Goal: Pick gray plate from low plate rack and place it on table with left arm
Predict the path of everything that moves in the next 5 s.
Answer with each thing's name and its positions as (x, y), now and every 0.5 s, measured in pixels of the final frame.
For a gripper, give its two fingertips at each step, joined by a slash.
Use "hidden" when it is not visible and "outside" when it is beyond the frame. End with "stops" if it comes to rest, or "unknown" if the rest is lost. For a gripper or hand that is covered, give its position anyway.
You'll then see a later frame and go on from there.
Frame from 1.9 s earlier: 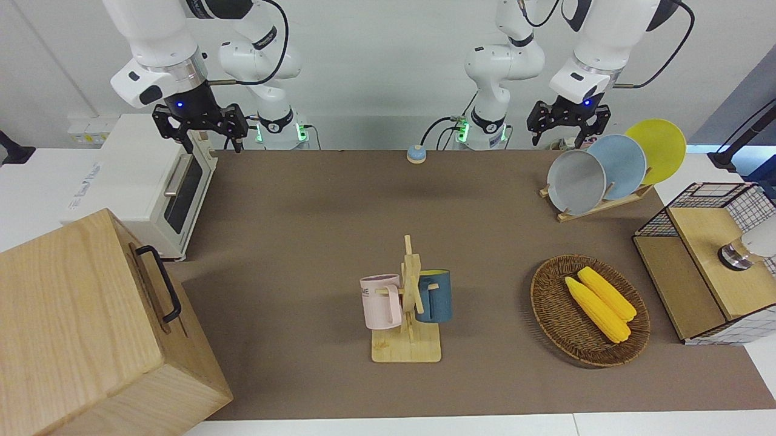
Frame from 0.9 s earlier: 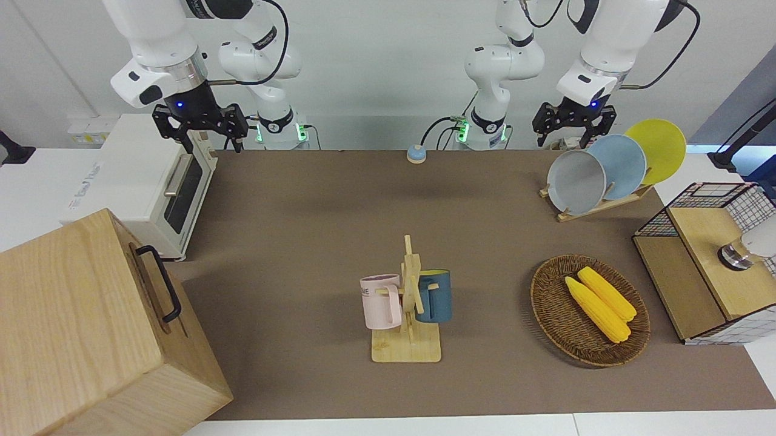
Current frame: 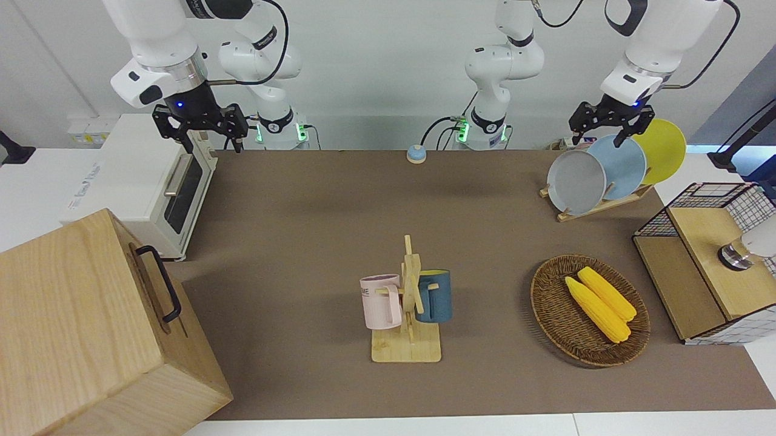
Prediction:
gray plate: (576, 182) (576, 182) (576, 182) (576, 182) (576, 182) (576, 181) (576, 181) (576, 179) (583, 165) (577, 140) (548, 130)
robot's left gripper: (575, 142)/(614, 144) (597, 145)/(636, 147) (594, 157)/(631, 157) (584, 169)/(618, 170) (578, 180)/(610, 180) (576, 182)/(606, 182) (588, 184)/(593, 184) (589, 183)/(592, 183) (597, 169)/(599, 169) (595, 142)/(597, 142) (563, 134)/(566, 134)

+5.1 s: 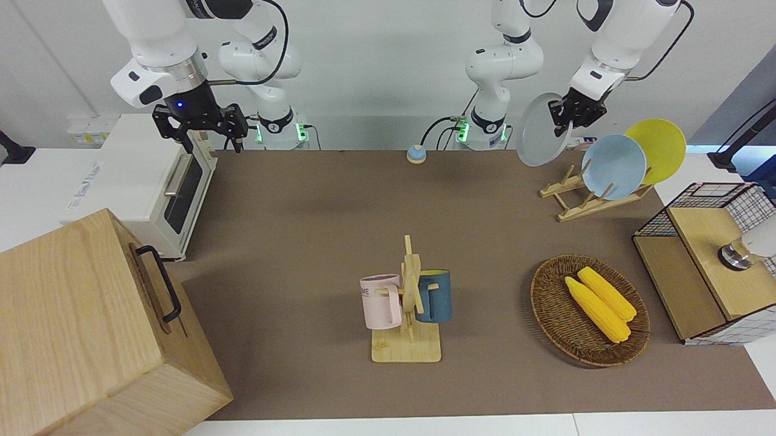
gray plate: (543, 130) (514, 134) (498, 159) (498, 178) (500, 188) (497, 195) (496, 197) (493, 202) stops
robot's left gripper: (558, 134)/(561, 134) (529, 140)/(531, 141) (512, 168)/(514, 168) (512, 185)/(514, 186) (512, 196)/(514, 197) (510, 203)/(512, 204) (502, 203)/(517, 209) (505, 199)/(531, 209) (521, 186)/(552, 195) (540, 158)/(575, 164) (549, 137)/(585, 142)

